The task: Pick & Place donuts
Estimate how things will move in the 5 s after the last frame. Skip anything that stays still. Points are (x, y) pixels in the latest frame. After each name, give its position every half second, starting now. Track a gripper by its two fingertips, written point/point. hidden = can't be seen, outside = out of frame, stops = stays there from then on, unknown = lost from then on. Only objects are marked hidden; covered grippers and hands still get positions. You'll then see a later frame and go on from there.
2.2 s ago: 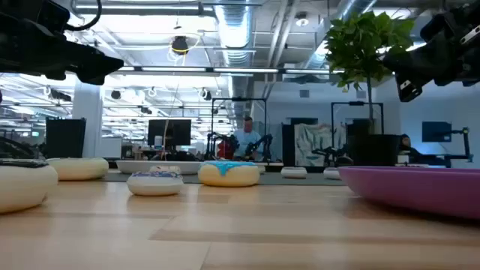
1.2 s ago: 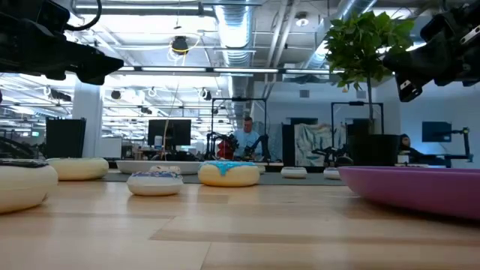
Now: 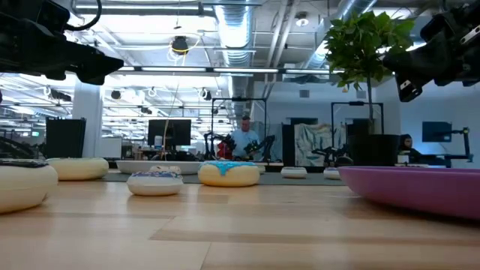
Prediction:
robot's left gripper: (121, 64)/(94, 55) (121, 67)/(95, 46) (123, 59)/(113, 42) (108, 76)/(109, 62) (87, 115)/(86, 115) (93, 140)/(83, 146) (79, 162)/(67, 172) (92, 165)/(83, 172) (90, 166)/(81, 173) stops

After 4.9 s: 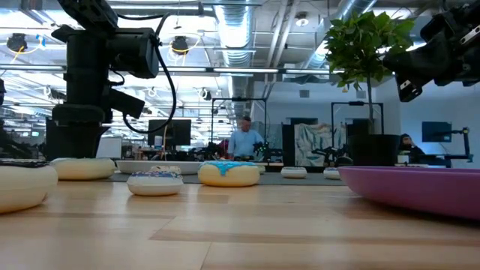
large donut with pale green icing: (83, 169) (83, 169) (83, 169) (84, 168) (87, 166) (90, 165) (93, 165) (94, 169) (98, 169) stops
robot's left gripper: (89, 166)/(84, 172) (97, 147)/(95, 151) (85, 149)/(83, 153) (84, 161)/(82, 166) (80, 170)/(79, 175) (82, 167)/(82, 171) (93, 152)/(95, 154) (96, 152)/(97, 155) (90, 159)/(91, 165) (103, 160)/(105, 164) (104, 162)/(106, 167)

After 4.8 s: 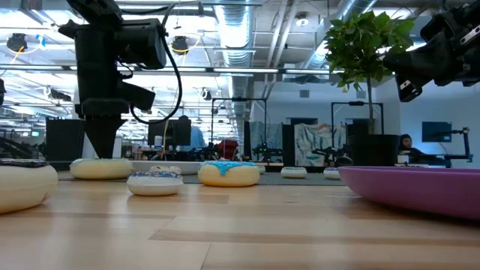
large donut with pale green icing: (101, 169) (101, 169) (101, 169) (100, 168) (108, 166) (129, 162) (150, 159) (167, 152) (169, 149) (165, 151) (163, 153)
robot's left gripper: (103, 160)/(105, 165) (96, 176)/(98, 184) (102, 173)/(105, 180) (101, 174)/(104, 178) (99, 154)/(100, 156) (157, 133)/(160, 134) (157, 158)/(161, 158) (160, 159)/(164, 159) (164, 151)/(169, 152) (157, 156)/(164, 157) (155, 155)/(161, 157)

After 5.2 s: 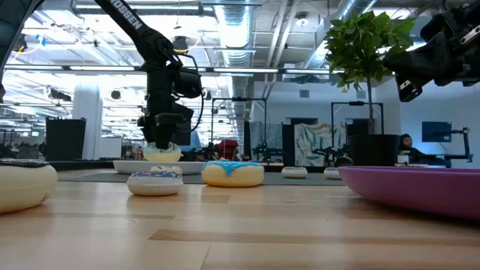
large donut with pale green icing: (162, 153) (161, 163) stops
robot's left gripper: (155, 155)/(161, 157) (153, 155)/(159, 159) (159, 147)/(166, 149) (166, 125)/(175, 121) (180, 107)/(180, 107) (190, 94)/(190, 94) (187, 113)/(187, 113) (139, 94)/(139, 94) (130, 75)/(130, 75) (131, 80)/(131, 80) (132, 81)/(132, 81)
robot's right gripper: (384, 66)/(384, 66) (384, 66)/(384, 66) (384, 66)/(384, 66) (384, 66)/(384, 66) (384, 66)/(384, 66) (382, 66)/(382, 66) (371, 40)/(371, 40) (314, 52)/(314, 52) (316, 92)/(316, 92) (341, 121)/(346, 123) (336, 121)/(351, 125)

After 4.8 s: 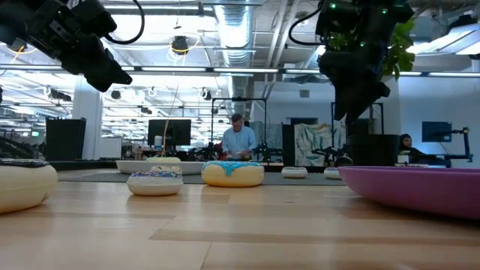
small white and orange donut: (336, 173) (336, 173) (336, 173) (336, 173) (336, 173) (335, 173) (335, 173) (335, 173) (339, 166) (360, 128) (415, 114)
robot's right gripper: (338, 120)/(348, 124) (335, 123)/(353, 125) (340, 153)/(359, 153) (330, 168)/(349, 166) (328, 182)/(347, 178) (326, 180)/(346, 177) (328, 178)/(342, 176) (330, 178)/(341, 176) (331, 177)/(342, 176) (341, 133)/(351, 136) (420, 114)/(430, 123)

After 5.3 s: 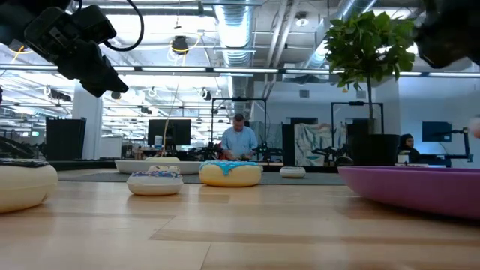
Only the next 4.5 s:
robot's left gripper: (127, 89)/(127, 89) (128, 88)/(128, 88) (128, 88)/(128, 88) (128, 88)/(128, 88) (130, 84)/(130, 84) (129, 77)/(129, 77) (116, 74)/(116, 74) (93, 93)/(91, 87) (54, 135)/(46, 126) (25, 148)/outside
robot's right gripper: outside outside outside outside (476, 109)/outside (379, 108)/(390, 114) (342, 126)/(344, 128) (353, 142)/(352, 142) (361, 152)/(361, 151) (360, 151)/(359, 151)

